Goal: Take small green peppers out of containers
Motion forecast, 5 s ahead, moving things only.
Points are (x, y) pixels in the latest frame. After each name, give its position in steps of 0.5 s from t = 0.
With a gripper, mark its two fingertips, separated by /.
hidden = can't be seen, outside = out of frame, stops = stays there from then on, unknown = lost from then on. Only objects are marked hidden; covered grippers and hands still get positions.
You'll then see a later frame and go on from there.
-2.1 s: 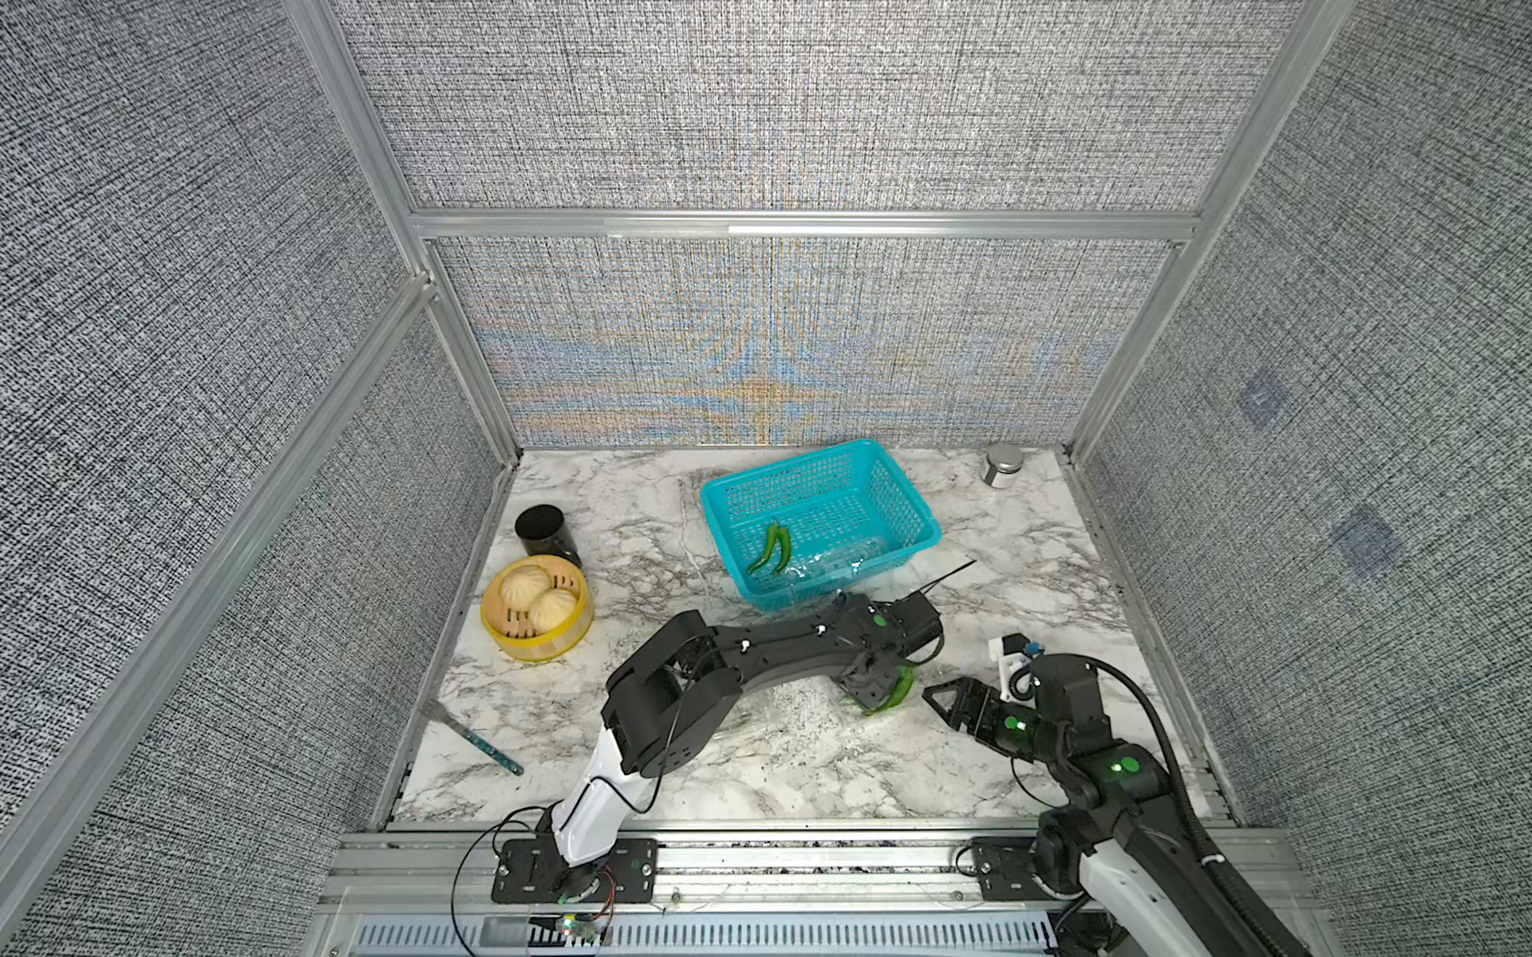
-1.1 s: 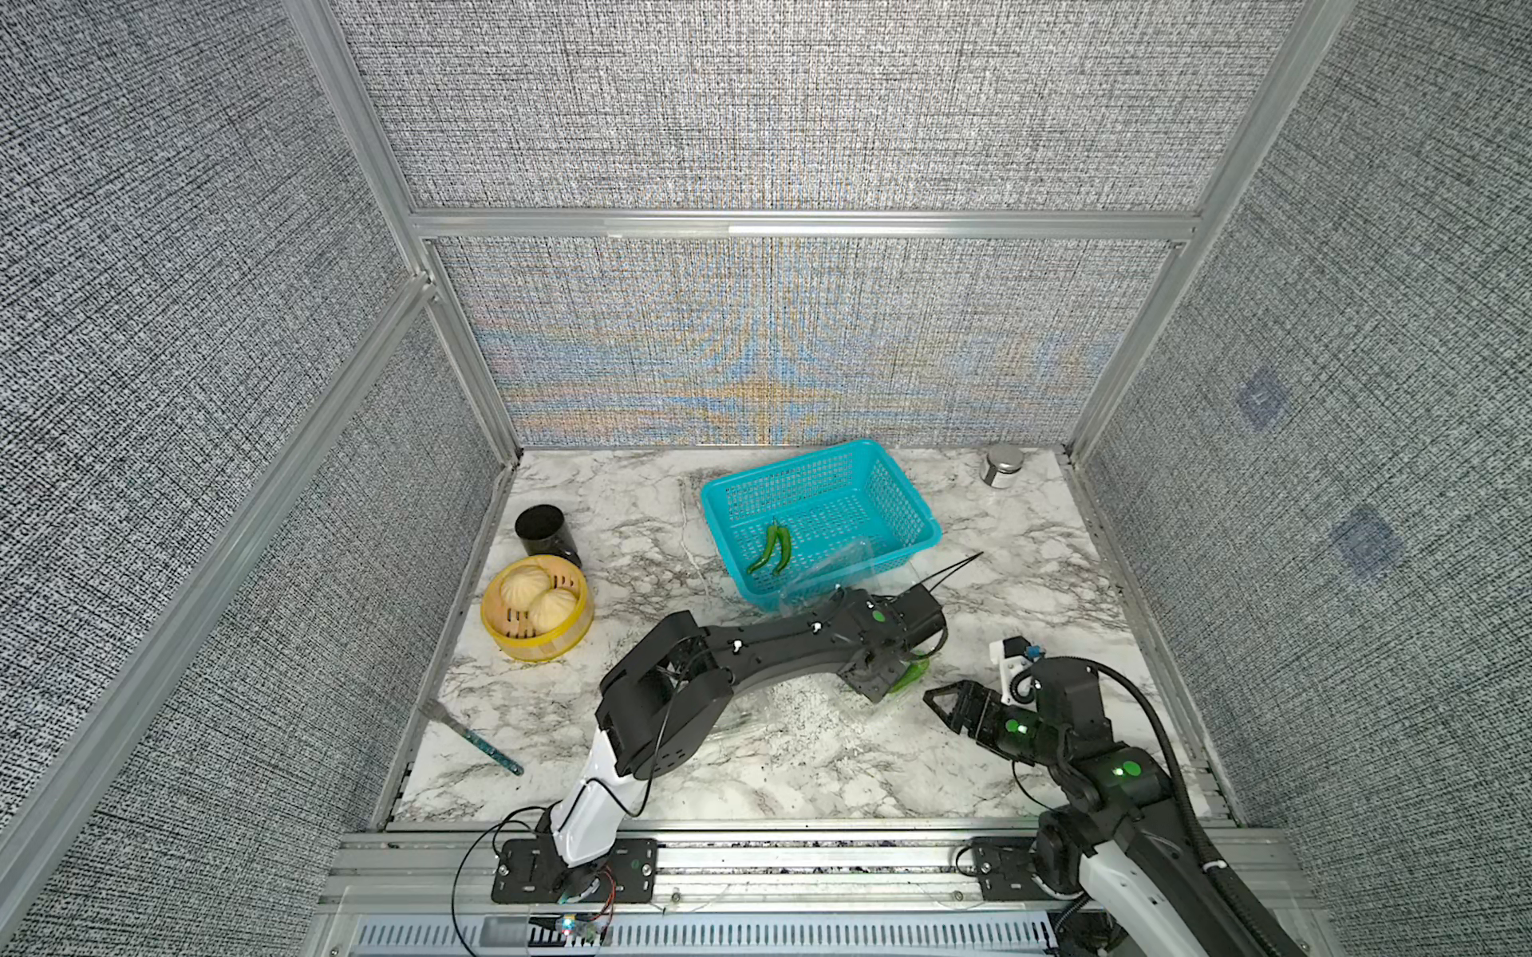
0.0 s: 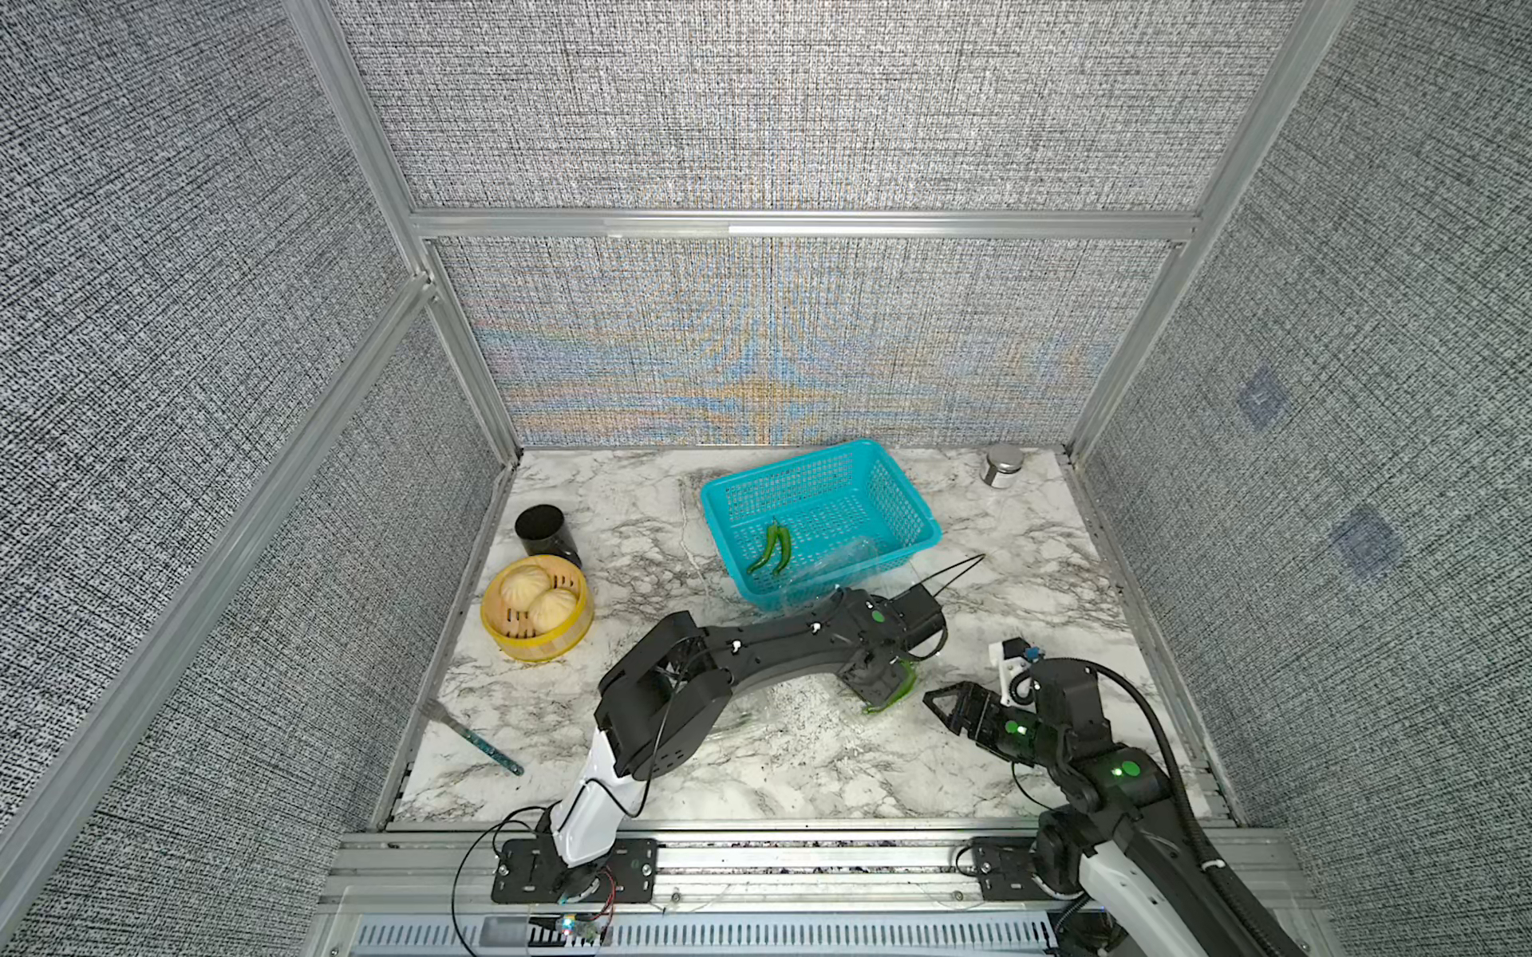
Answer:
small green pepper: (895, 687) (886, 682) (891, 682) (893, 680) (893, 676) (907, 623) (818, 472) (788, 550) (797, 550) stops
robot's left gripper: (859, 673)/(870, 684) (864, 656)/(893, 682) (874, 666)/(876, 668) (870, 659)/(880, 668) (874, 663)/(877, 665) (879, 612)/(883, 615) (789, 486)/(793, 487) (783, 530)/(787, 530) (760, 543)/(804, 547) (753, 503)/(805, 509) (825, 534)/(865, 554)

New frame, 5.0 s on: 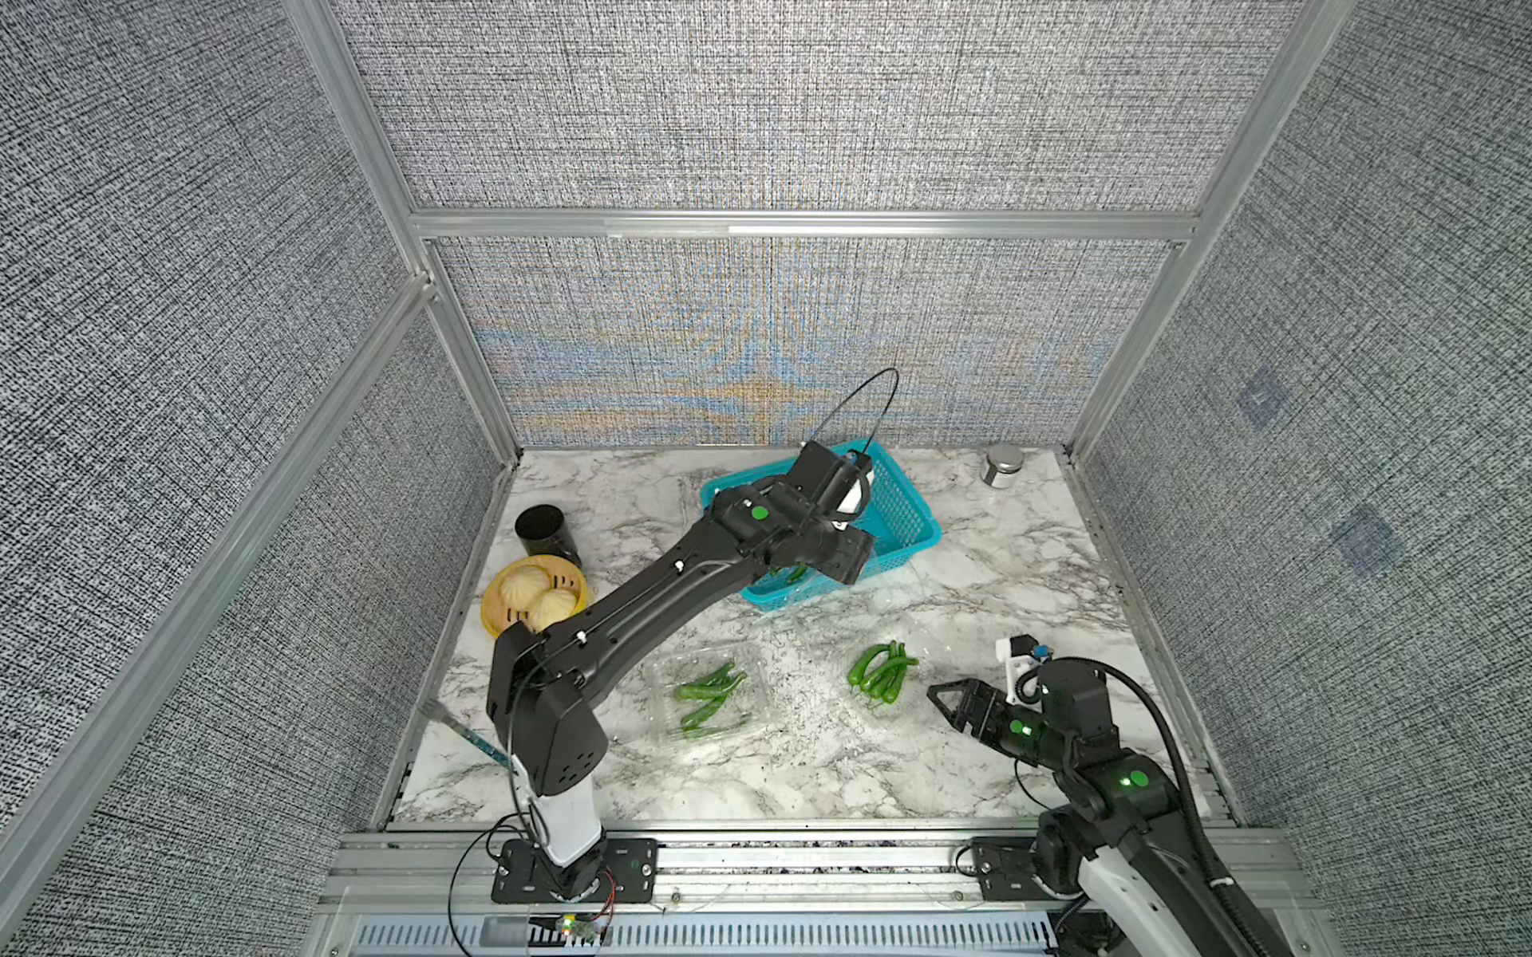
robot's left gripper: (825, 534)/(865, 554) (871, 636)/(902, 656) (881, 666)/(900, 679) (881, 669)/(890, 675) (885, 671)/(888, 673) (875, 666)/(893, 682) (888, 664)/(893, 668) (897, 650)/(902, 654) (910, 646)/(915, 650) (900, 582)/(906, 585) (823, 466)/(829, 468)

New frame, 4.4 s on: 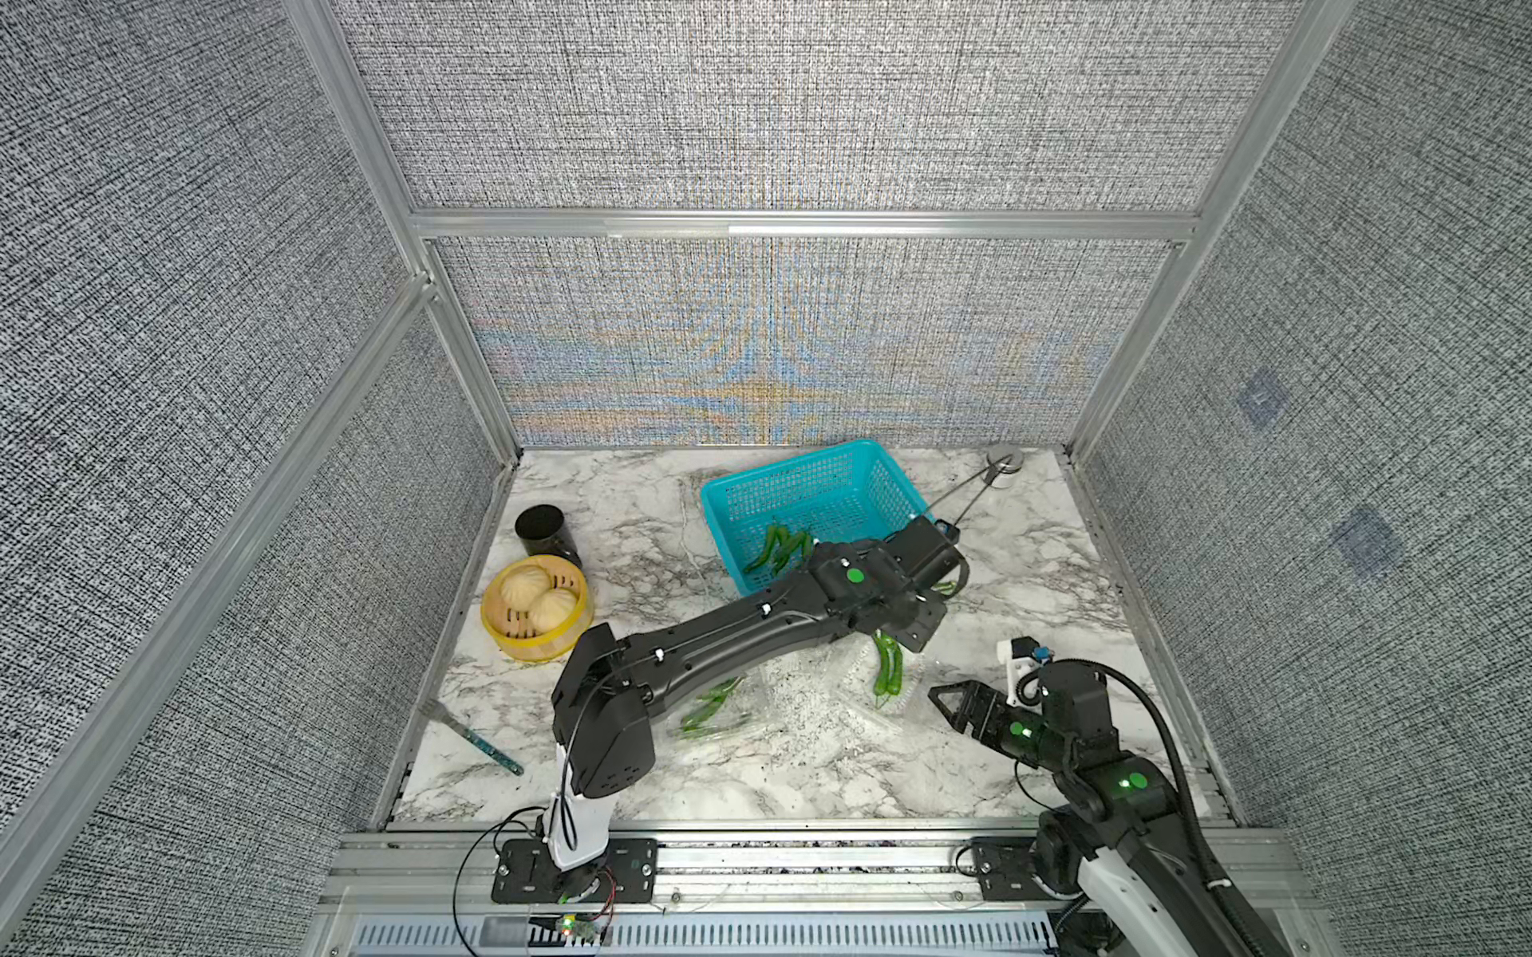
robot's left gripper: (912, 607)/(918, 611) (838, 479)/(844, 482) (786, 499)/(791, 500) (777, 546)/(787, 546) (759, 525)/(802, 527) (805, 489)/(851, 500) (864, 621)/(899, 628) (885, 662)/(908, 666) (874, 670)/(903, 675) (885, 674)/(899, 677) (898, 663)/(911, 667)

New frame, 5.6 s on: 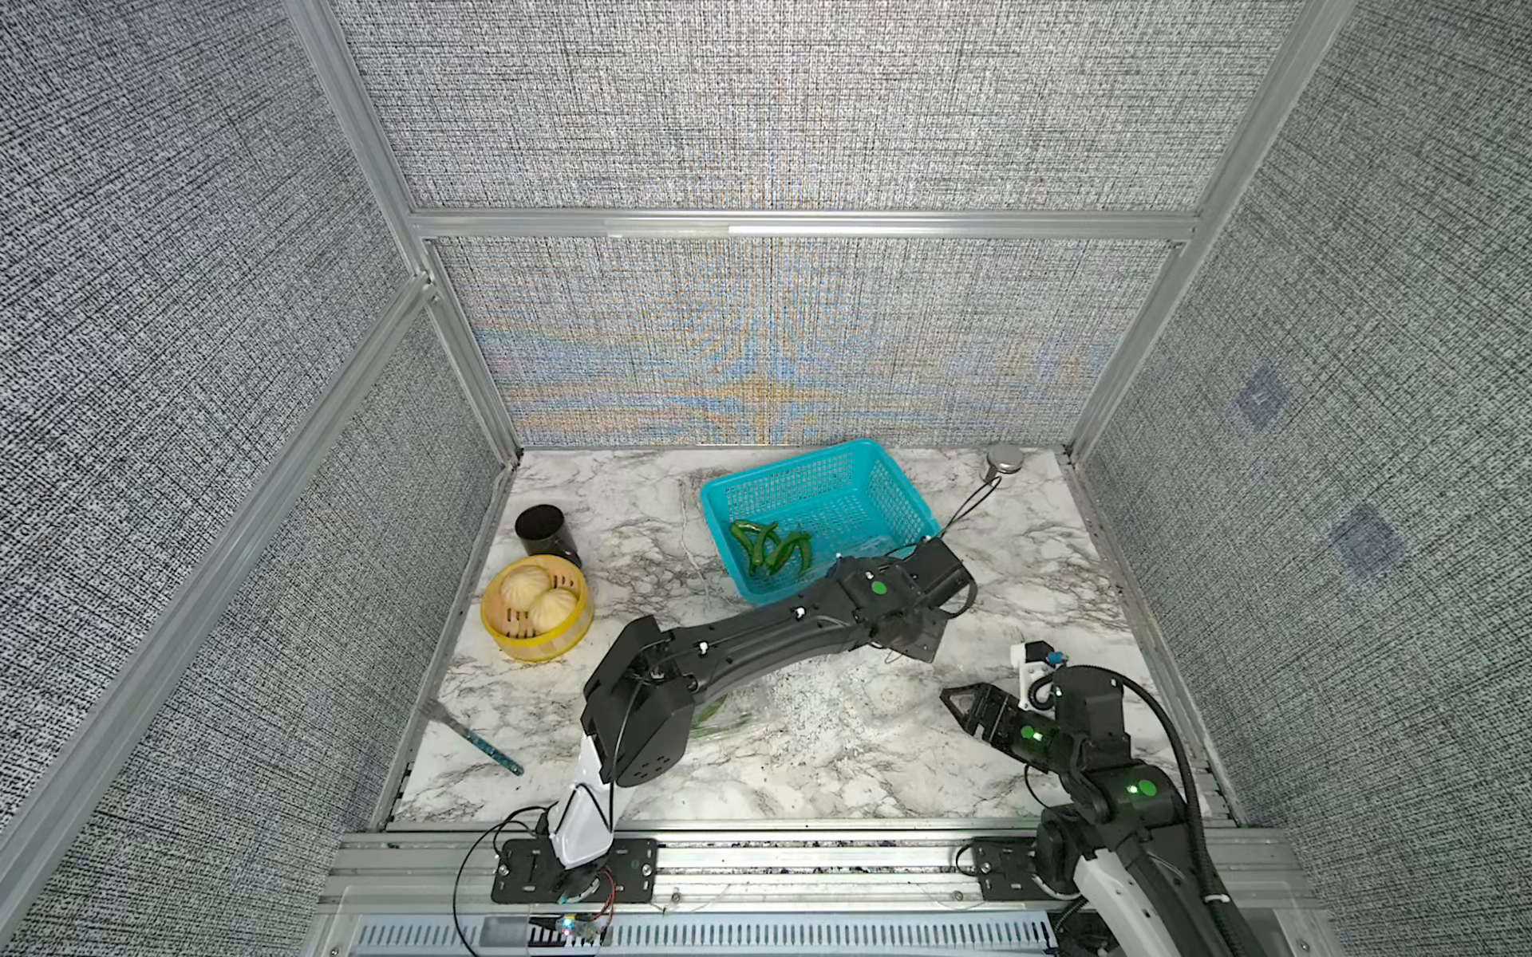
robot's left gripper: (908, 627)/(921, 633) (881, 530)/(895, 534) (811, 505)/(823, 506) (794, 543)/(812, 543) (768, 509)/(822, 510) (681, 577)/(742, 577) (661, 650)/(724, 649) (681, 642)/(739, 643) (679, 661)/(733, 656) (674, 678)/(727, 670) (664, 689)/(716, 678)
robot's right gripper: (943, 694)/(974, 713) (942, 695)/(972, 713) (941, 695)/(971, 714) (941, 696)/(971, 714) (950, 684)/(981, 700) (913, 708)/(942, 708) (778, 739)/(806, 725) (740, 712)/(759, 704) (754, 696)/(779, 688) (769, 736)/(797, 730) (757, 720)/(782, 719)

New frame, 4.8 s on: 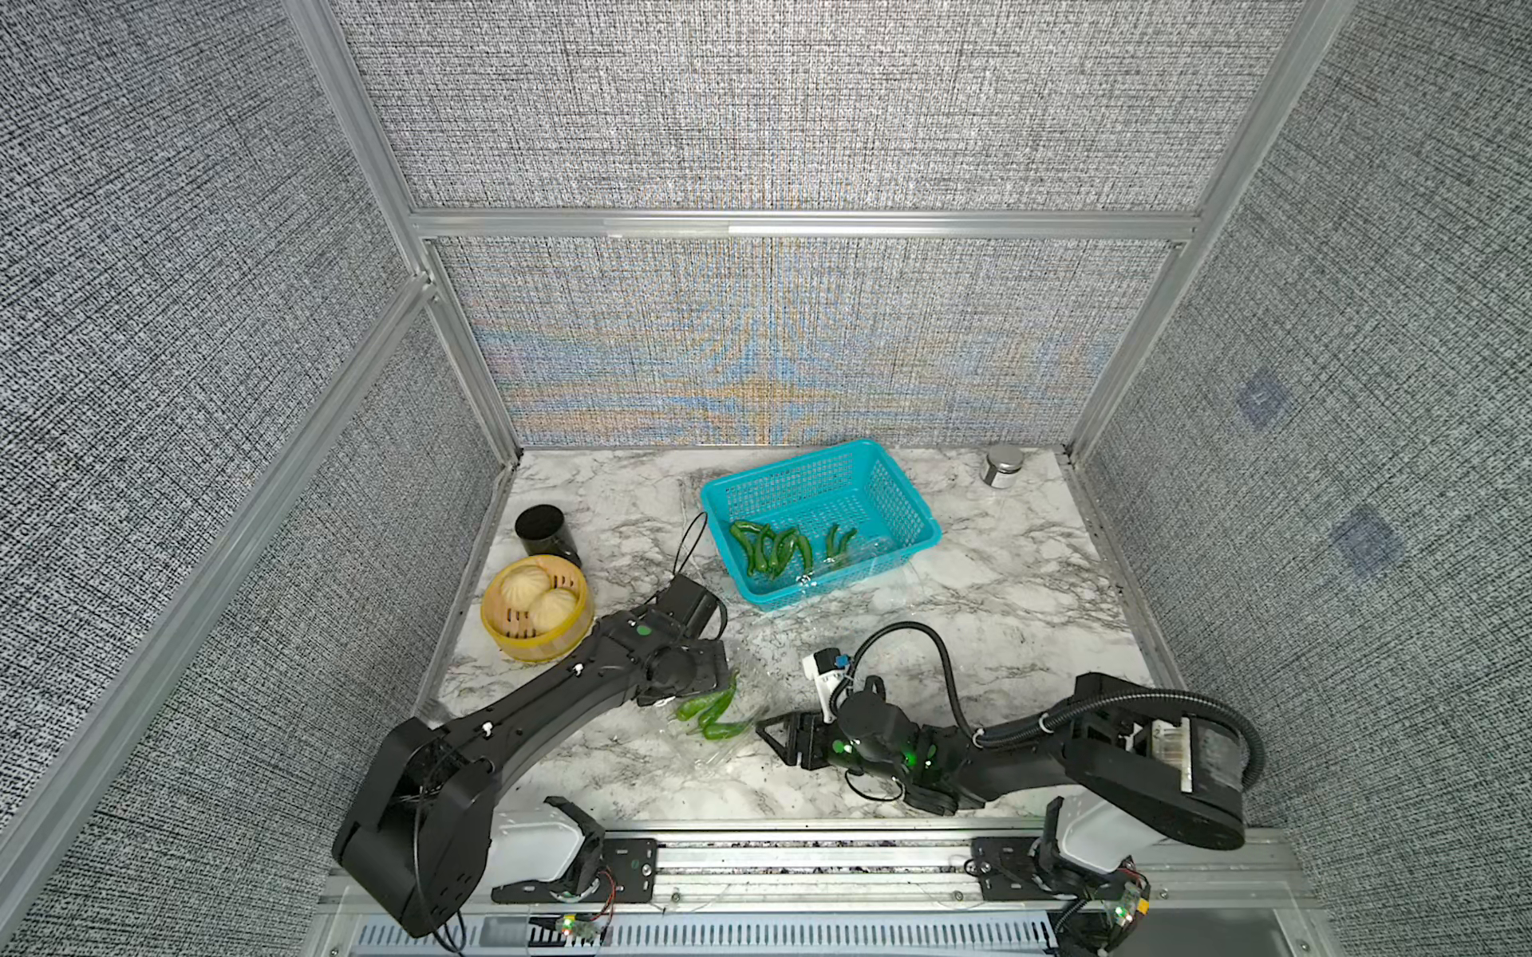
robot's right gripper: (758, 726)/(783, 723) (763, 717)/(783, 717) (763, 727)/(782, 727) (763, 723)/(782, 724) (760, 718)/(777, 721) (755, 711)/(772, 715) (745, 719)/(764, 719) (754, 709)/(760, 709) stops

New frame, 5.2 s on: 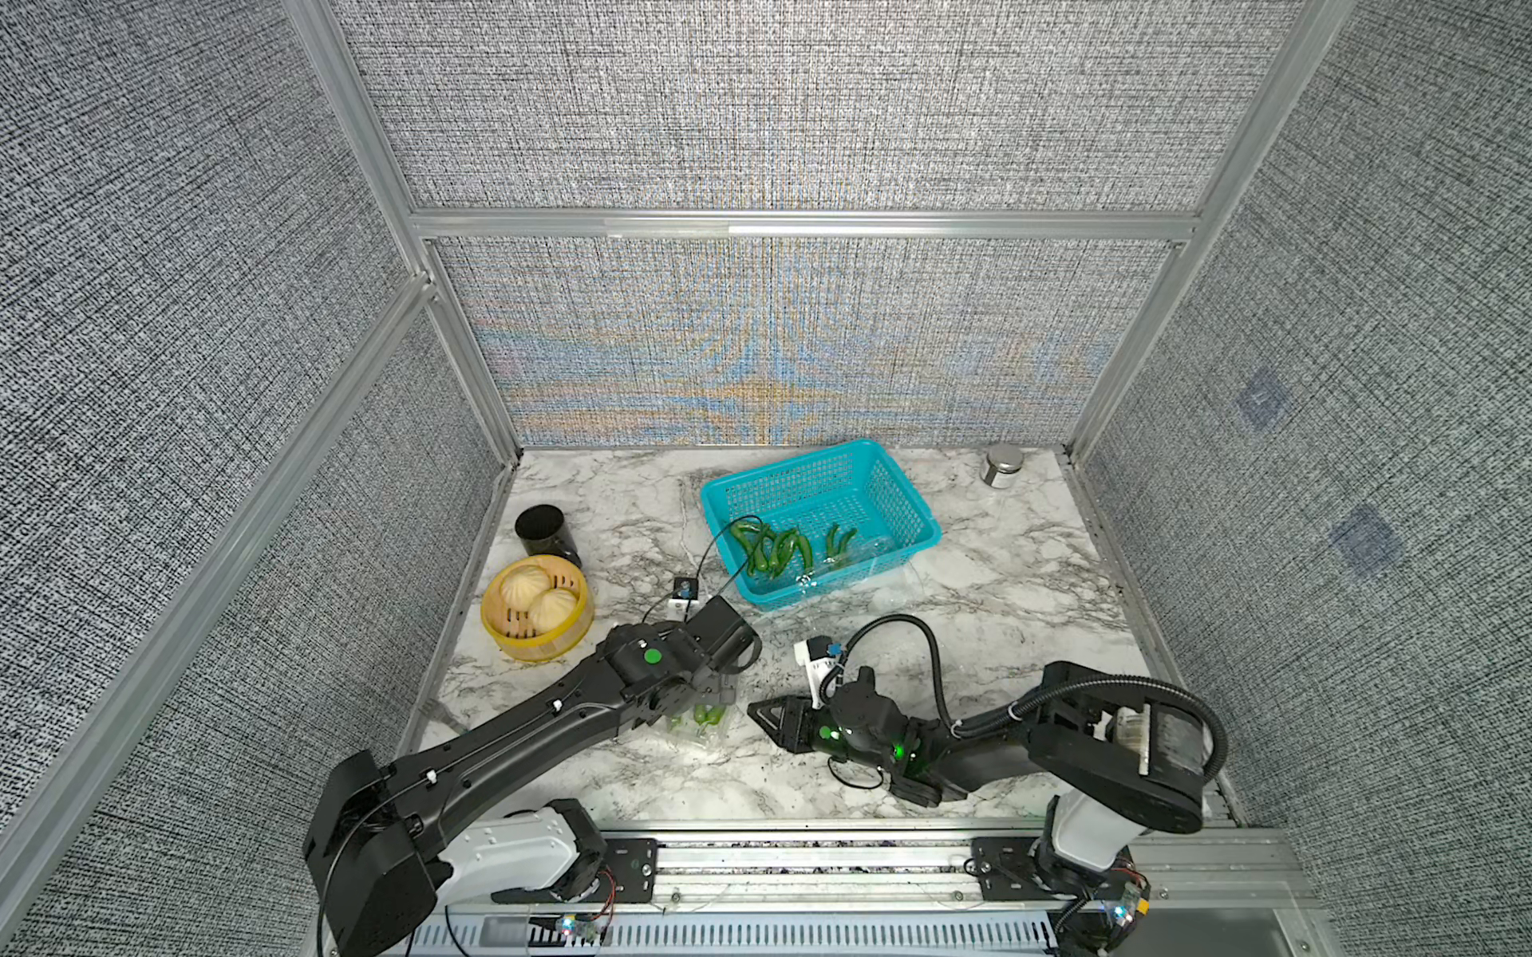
robot's left gripper: (649, 665)/(717, 669) (650, 680)/(713, 668) (672, 670)/(732, 657) (676, 669)/(735, 657) (670, 672)/(730, 661) (676, 678)/(733, 664) (673, 683)/(730, 668) (680, 684)/(735, 667) (679, 677)/(736, 661) (661, 653)/(726, 643) (688, 650)/(753, 640)

